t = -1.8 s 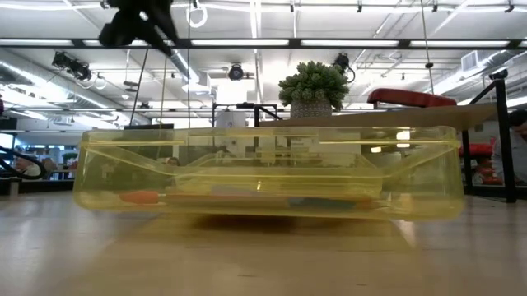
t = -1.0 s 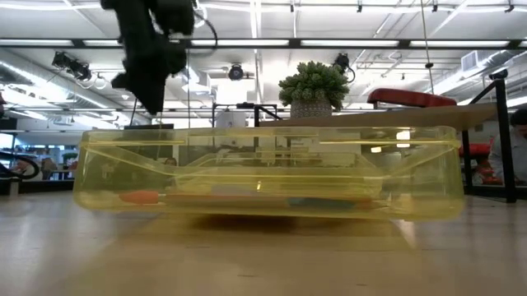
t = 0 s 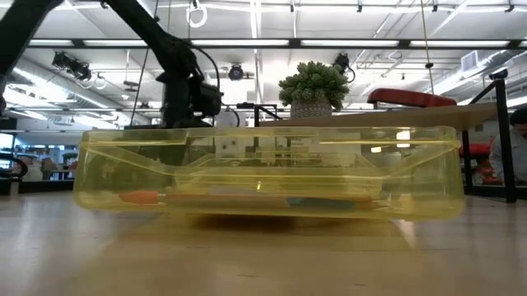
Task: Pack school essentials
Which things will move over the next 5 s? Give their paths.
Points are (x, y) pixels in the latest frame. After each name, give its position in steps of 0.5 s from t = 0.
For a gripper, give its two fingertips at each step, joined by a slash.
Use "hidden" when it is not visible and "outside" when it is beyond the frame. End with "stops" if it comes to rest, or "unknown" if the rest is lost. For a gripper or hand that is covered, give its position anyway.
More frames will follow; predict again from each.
yellow-handled scissors: hidden hidden hidden hidden hidden hidden hidden hidden hidden (240, 37) (244, 51)
robot's left gripper: (169, 172)/(177, 171) (169, 183)/(176, 182) (165, 192)/(172, 191) (169, 193)/(174, 194) (173, 194)/(174, 194) (172, 186)/(174, 186) (164, 166)/(166, 166) (170, 136)/(173, 134) (186, 98)/(188, 94) (226, 35)/(224, 25) (222, 65)/(216, 55)

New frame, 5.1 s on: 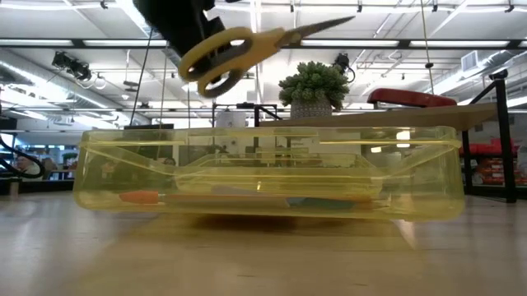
yellow-handled scissors: (245, 54) (235, 98) (223, 132) (217, 182) (217, 207) stops
translucent yellow pencil case: (269, 173) (269, 173) (269, 173) (269, 186) (269, 195) stops
robot's left gripper: (216, 77)/(209, 67) (191, 134)/(176, 126) (183, 155)/(167, 148) (183, 174)/(159, 164) (197, 141)/(176, 121) (255, 25)/outside outside outside outside outside outside

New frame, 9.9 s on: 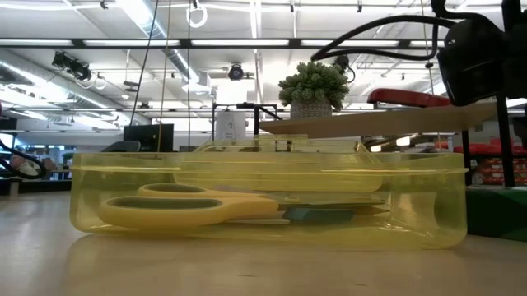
green and yellow crayon box: (497, 212) (497, 212) (497, 212) (497, 212) (497, 212) (497, 212) (498, 167) (453, 89) (353, 50) (292, 58) (284, 97)
robot's right gripper: outside outside outside outside outside outside outside (475, 67)/(475, 69) (352, 62)/(353, 63) (300, 63)/(300, 64) (291, 105)/(291, 106)

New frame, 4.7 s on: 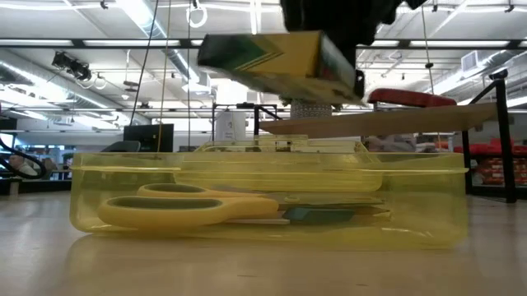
yellow-handled scissors: (217, 207) (217, 207) (217, 207) (217, 207) (217, 207) (217, 207) (214, 209) (208, 211) stops
green and yellow crayon box: (282, 67) (285, 118) (289, 168) (290, 178) stops
robot's right gripper: (283, 66)/(283, 67) (299, 114)/(300, 114) (296, 119)/(298, 125) (303, 97)/(301, 112) (287, 104)/(291, 115) (277, 122)/(284, 128) (268, 127)/(274, 134) (271, 122)/(275, 131) (287, 85)/(291, 106) (307, 107)/(311, 122) (315, 116)/(317, 135)

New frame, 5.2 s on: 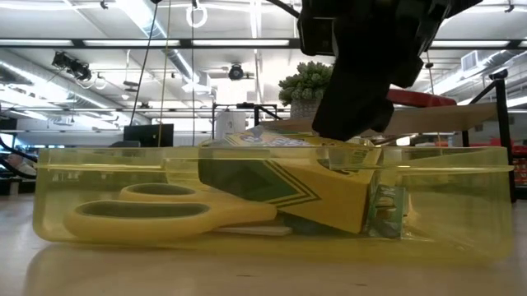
green and yellow crayon box: (290, 180) (290, 180) (290, 180) (290, 165) (292, 106) (307, 141) (324, 200) stops
robot's left gripper: outside outside outside outside outside outside outside (202, 33)/(210, 19) (214, 87)/(220, 75) (212, 141)/(225, 131) (213, 159)/(229, 148)
robot's right gripper: (317, 124)/(320, 143) (302, 126)/(307, 144) (305, 133)/(307, 142) (306, 136)/(306, 137) (293, 77)/(293, 77) (307, 77)/(306, 81) (299, 75)/(298, 93) (291, 56)/(294, 77) outside/(362, 12) outside outside

